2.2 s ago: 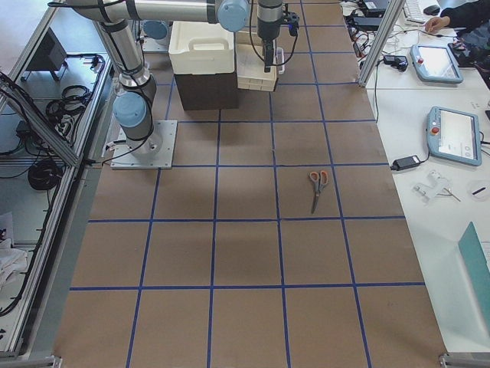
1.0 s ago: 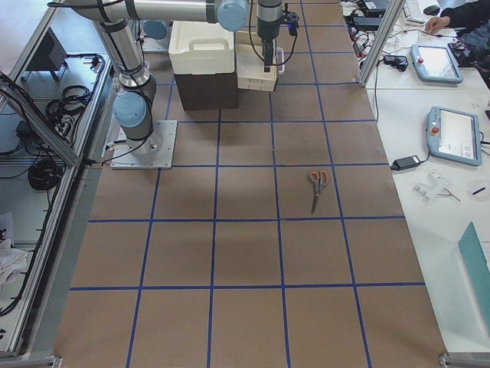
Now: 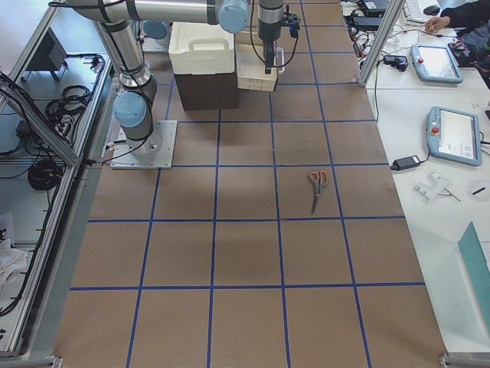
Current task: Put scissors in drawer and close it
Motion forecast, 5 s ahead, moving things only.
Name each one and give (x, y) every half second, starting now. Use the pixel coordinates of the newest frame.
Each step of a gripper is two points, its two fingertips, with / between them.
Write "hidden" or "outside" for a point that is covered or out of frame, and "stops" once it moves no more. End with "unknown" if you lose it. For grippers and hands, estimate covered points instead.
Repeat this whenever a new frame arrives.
robot's right gripper: (266, 58)/(268, 73) (268, 67)/(273, 81) (276, 96)/(289, 111) (278, 133)/(297, 146) (283, 161)/(304, 173) (292, 174)/(315, 181) (297, 180)/(320, 185) (307, 189)/(331, 190) (311, 187)/(333, 186) (309, 189)/(330, 189) (308, 191)/(328, 191)

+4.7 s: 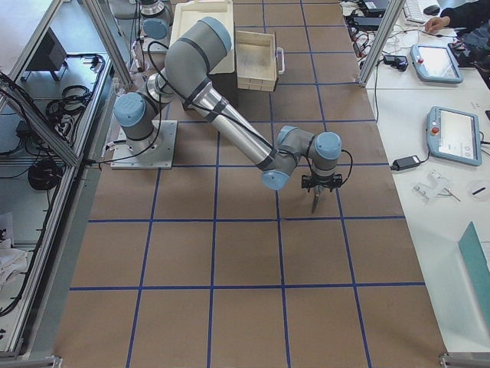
orange-handled scissors: (318, 188) (318, 188) (318, 187) (317, 177) (316, 168) (314, 156) (302, 115) (290, 78) (279, 66) (267, 55) (261, 52)
robot's right gripper: (309, 190)/(329, 190) (307, 191)/(327, 191) (305, 190)/(324, 192) (306, 191)/(318, 192) (309, 187)/(316, 188) (308, 160)/(316, 161) (296, 115)/(304, 116) (285, 81)/(293, 82) (273, 60)/(280, 61) (259, 57)/(266, 58) (255, 56)/(262, 57)

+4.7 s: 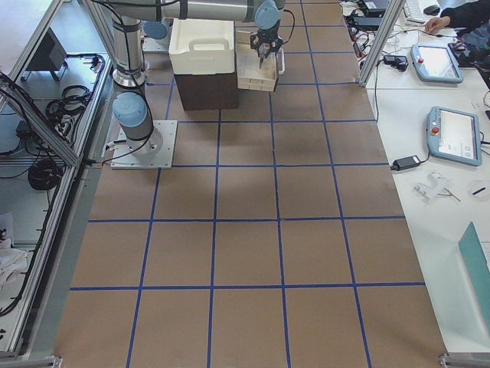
orange-handled scissors: (263, 51) (260, 52) (257, 53) (257, 56) (257, 59) stops
robot's left gripper: outside outside outside outside outside outside outside outside outside outside (288, 4)/(292, 14)
robot's right gripper: (257, 57)/(264, 58) (254, 56)/(261, 58) (252, 58)/(259, 59) (252, 56)/(263, 58) (267, 52)/(286, 58) (282, 55)/(298, 66) (282, 62)/(292, 76) (273, 56)/(274, 72) (266, 51)/(265, 67) (264, 49)/(263, 64) (264, 53)/(264, 67)

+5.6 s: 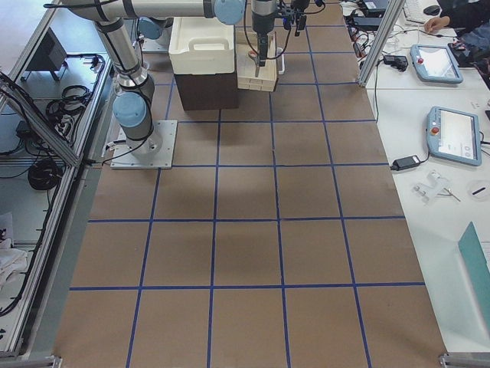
wooden drawer with white handle: (256, 61) (256, 61) (256, 61) (256, 61) (256, 61) (253, 61) (248, 60) (242, 60) (235, 59) (228, 59) (223, 58)
robot's left gripper: (291, 24)/(296, 35) (289, 36)/(295, 47) (286, 41)/(291, 52) (284, 43)/(289, 54) (280, 44)/(285, 55) (276, 42)/(281, 53) (270, 39)/(275, 50) (262, 37)/(267, 49) (257, 38)/(262, 50) (251, 39)/(255, 51) (246, 38)/(249, 51)

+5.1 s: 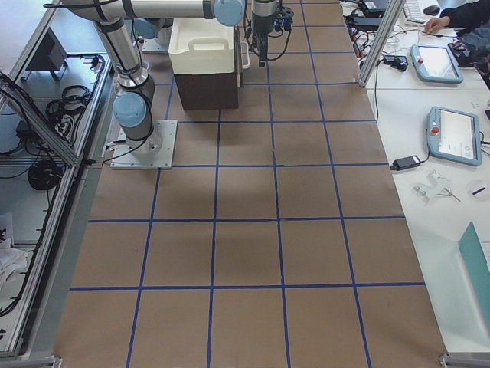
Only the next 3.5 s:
robot's left gripper: (245, 38)/(249, 51) (243, 39)/(247, 51) (241, 38)/(245, 51) (242, 38)/(246, 50) (252, 29)/(256, 40) (261, 7)/(264, 18) outside outside

